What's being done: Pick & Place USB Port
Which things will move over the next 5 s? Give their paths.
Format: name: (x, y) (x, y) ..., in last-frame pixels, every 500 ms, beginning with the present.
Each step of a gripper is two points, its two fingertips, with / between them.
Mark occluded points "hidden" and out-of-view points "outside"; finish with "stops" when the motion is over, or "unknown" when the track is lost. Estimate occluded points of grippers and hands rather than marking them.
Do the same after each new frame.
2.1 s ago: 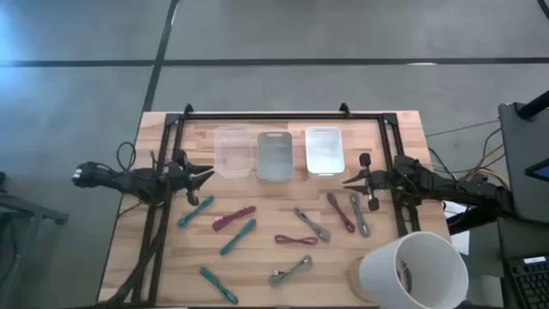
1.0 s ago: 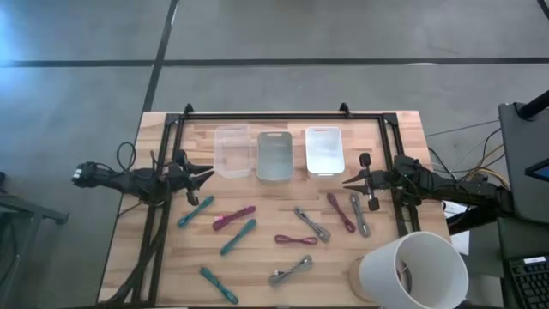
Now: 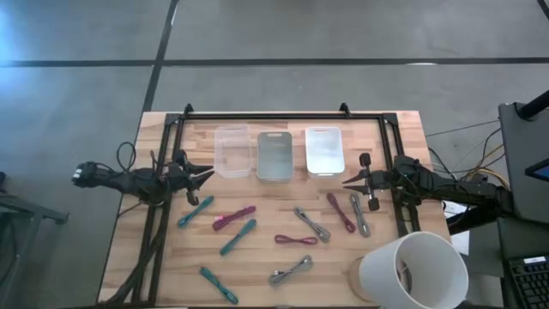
robot's right gripper: (343, 187)/(342, 185) (343, 187)/(342, 185) (343, 187)/(342, 185) (343, 187)/(342, 185) (343, 187)/(342, 185) (343, 187)/(342, 185) (343, 187)/(342, 185) (343, 187)/(342, 185) (343, 187)/(342, 185) (343, 177)/(343, 175) (349, 170)/(348, 168)

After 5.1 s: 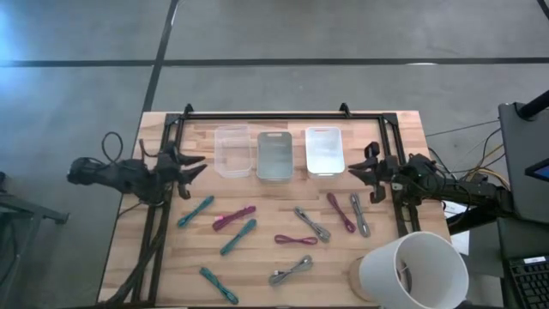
teal USB cable: (196, 211) (196, 211) (196, 211) (196, 211) (196, 211) (201, 205) (216, 178) (229, 156) (235, 151) stops
robot's left gripper: (207, 158)/(209, 165) (205, 172)/(208, 181) (204, 192)/(207, 200) (197, 199)/(201, 207) (199, 204)/(202, 210) (210, 204)/(210, 205) (226, 167)/(227, 168) (239, 142)/(239, 143) (237, 143)/(238, 144) (238, 147)/(240, 148) (238, 147)/(241, 149)
robot's right gripper: (349, 170)/(349, 167) (353, 166)/(353, 163) (341, 166)/(341, 161) (328, 168)/(328, 162) (319, 168)/(319, 162) (310, 167)/(310, 160) stops

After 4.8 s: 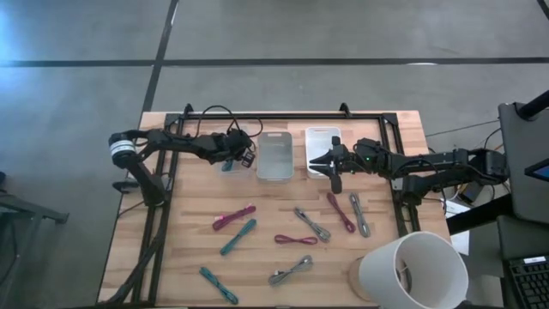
teal USB cable: (238, 237) (238, 237) (238, 237) (238, 237) (238, 237) (238, 237) (239, 230) (241, 211) (243, 192) (243, 173) (238, 154)
robot's left gripper: (238, 148)/(240, 149) (240, 144)/(244, 148) (238, 138)/(242, 142) (244, 172)/(247, 177) (244, 206)/(246, 211) (239, 225)/(242, 231) (238, 230)/(241, 236) (237, 230)/(238, 231) (245, 213)/(246, 213) (246, 150)/(246, 150) (238, 141)/(239, 141)
robot's right gripper: (309, 166)/(309, 163) (309, 167)/(309, 163) (309, 167)/(309, 163) (309, 167)/(309, 163) (307, 161)/(307, 155) (304, 151)/(304, 144) (304, 151)/(304, 144) (304, 153)/(304, 148) stops

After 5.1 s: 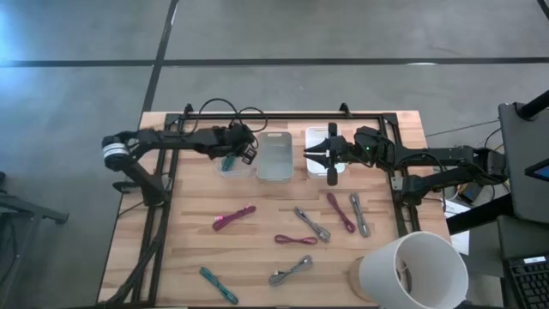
robot's left gripper: (239, 143)/(240, 144) (242, 150)/(243, 151) (241, 149)/(243, 150) (241, 149)/(245, 151) (245, 146)/(249, 149) (244, 193)/(245, 198) (223, 240)/(221, 246) (221, 268)/(218, 274) (218, 281)/(215, 287) (219, 282)/(216, 288) (220, 280)/(220, 280)

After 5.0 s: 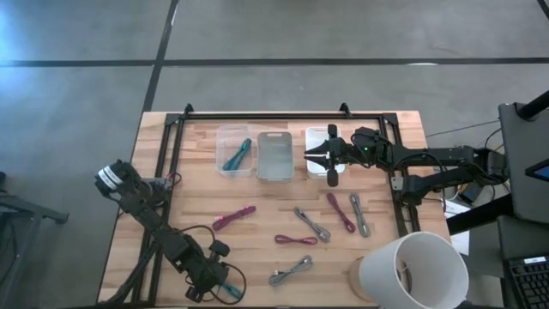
teal USB cable: (221, 282) (229, 273) (235, 265) (234, 263) (235, 256) (239, 214) (239, 159) (237, 144) (237, 151) stops
robot's left gripper: (220, 280)/(220, 280) (230, 269)/(230, 269) (234, 262)/(233, 265) (235, 257)/(233, 267) (234, 259)/(234, 260) (237, 216)/(237, 217) (234, 155)/(235, 156) (236, 147)/(237, 148) (233, 150)/(234, 151) stops

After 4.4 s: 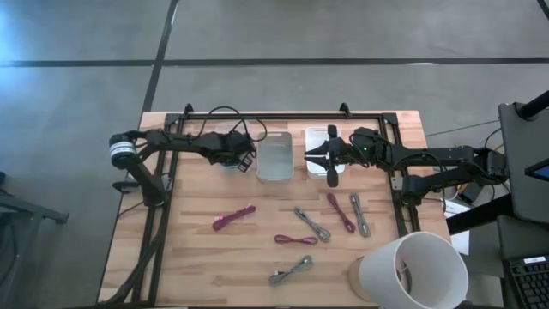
magenta USB cable: (234, 218) (234, 218) (234, 218) (234, 218) (234, 218) (234, 218) (234, 218) (234, 218) (235, 215) (241, 213) (267, 194)
robot's left gripper: (233, 150)/(234, 151) (233, 150)/(235, 152) (234, 142)/(239, 146) (231, 132)/(236, 137) (248, 159)/(250, 165) (249, 177)/(250, 183) (246, 195)/(246, 202) (240, 205)/(239, 211) (238, 209)/(237, 219) (242, 214)/(242, 215) (266, 194)/(267, 194)
robot's right gripper: (305, 158)/(305, 155) (305, 158)/(305, 155) (305, 158)/(305, 155) (302, 171)/(302, 167) (297, 190)/(298, 182) (297, 206)/(297, 199) (291, 209)/(291, 203) (287, 208)/(287, 202) (287, 208)/(287, 203) (287, 206)/(287, 202) (299, 203)/(299, 198)

